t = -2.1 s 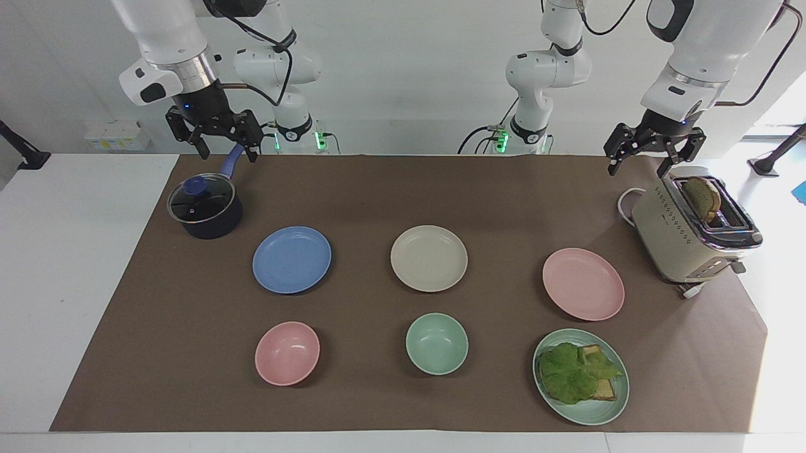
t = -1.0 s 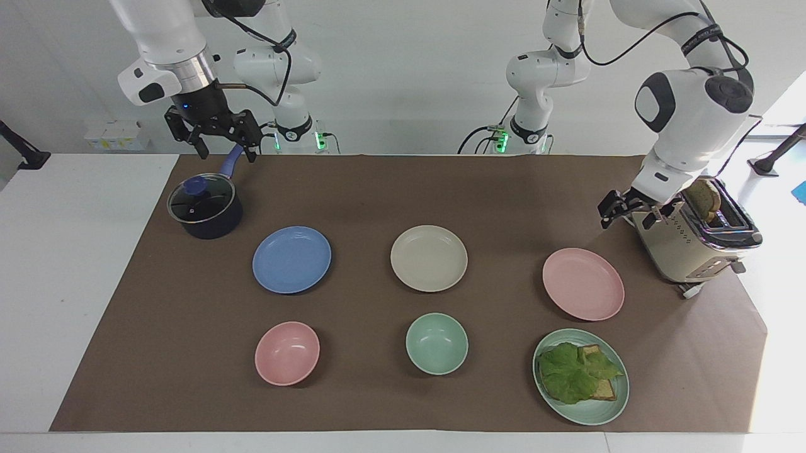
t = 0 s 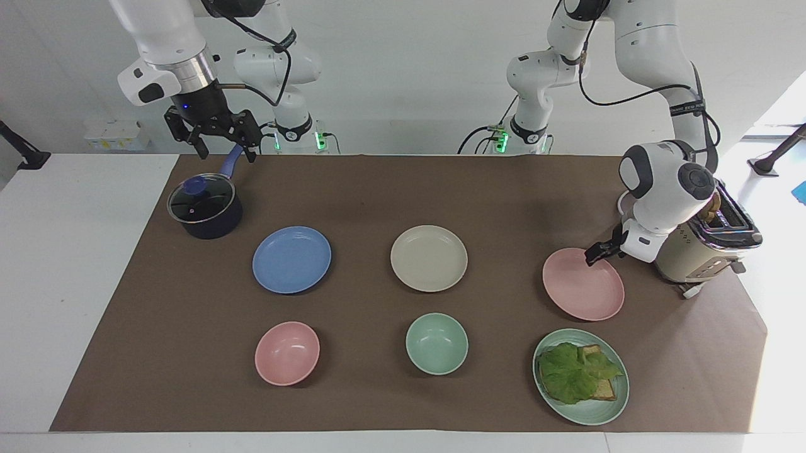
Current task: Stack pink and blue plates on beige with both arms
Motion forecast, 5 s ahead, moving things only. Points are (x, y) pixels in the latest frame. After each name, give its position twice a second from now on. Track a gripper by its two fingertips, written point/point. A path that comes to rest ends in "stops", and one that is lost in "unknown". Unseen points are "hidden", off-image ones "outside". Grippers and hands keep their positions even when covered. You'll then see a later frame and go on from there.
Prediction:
pink plate: (583, 283) (581, 281) (564, 259) (525, 228) (457, 234) (438, 251) (431, 256) stops
left gripper: (204, 159)/(252, 162) (204, 159)/(252, 162) (204, 159)/(252, 162) (204, 159)/(252, 162) (203, 159)/(251, 162) (203, 159)/(251, 162) (203, 159)/(251, 162) (201, 159)/(249, 162) (198, 173)/(246, 176) (195, 192)/(243, 195) (216, 239)/(259, 242)
right gripper: (588, 264)/(606, 257) (594, 261)/(599, 259) (595, 246)/(599, 247) (560, 217)/(564, 220) (484, 217)/(494, 226) (463, 229)/(475, 240) (465, 238)/(474, 247) (523, 256)/(560, 253) (578, 226)/(621, 224) (611, 198)/(658, 198) (612, 198)/(659, 198)

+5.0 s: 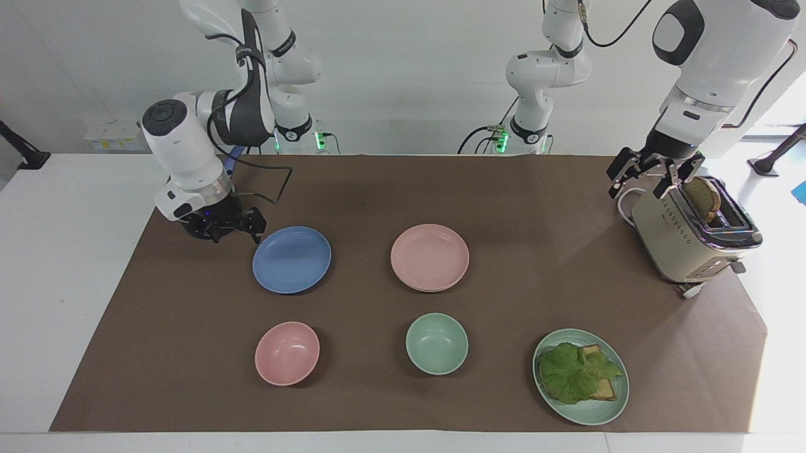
blue plate: (292, 259) (292, 259) (292, 259) (295, 263) (301, 251) (353, 244) (409, 252) (429, 256) stops
left gripper: (217, 242)/(259, 244) (232, 252)/(264, 252) (247, 262)/(270, 262) (255, 264)/(265, 264) (260, 252)/(266, 252) (310, 245)/(316, 245) (366, 251)/(371, 251) (387, 255)/(392, 255) (394, 254)/(399, 254) (390, 255)/(397, 253) (358, 251)/(385, 249)

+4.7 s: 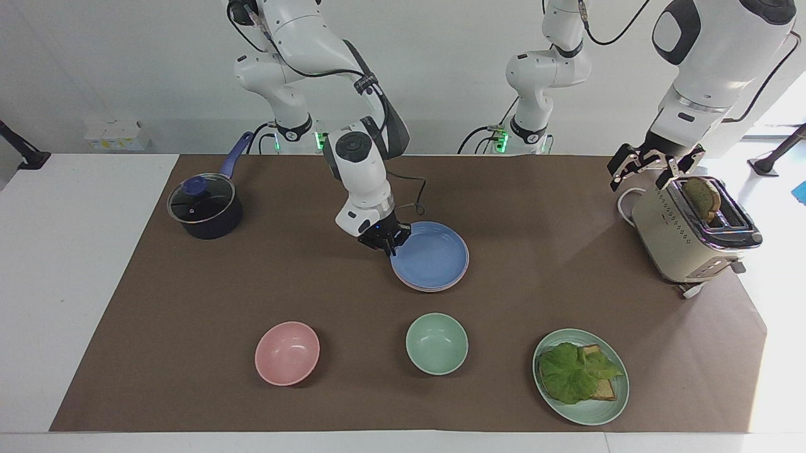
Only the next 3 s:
left gripper: (388, 255)/(397, 253) (344, 249)/(379, 246) (257, 210)/(301, 213) (196, 166)/(244, 172) (180, 160)/(229, 167) stops

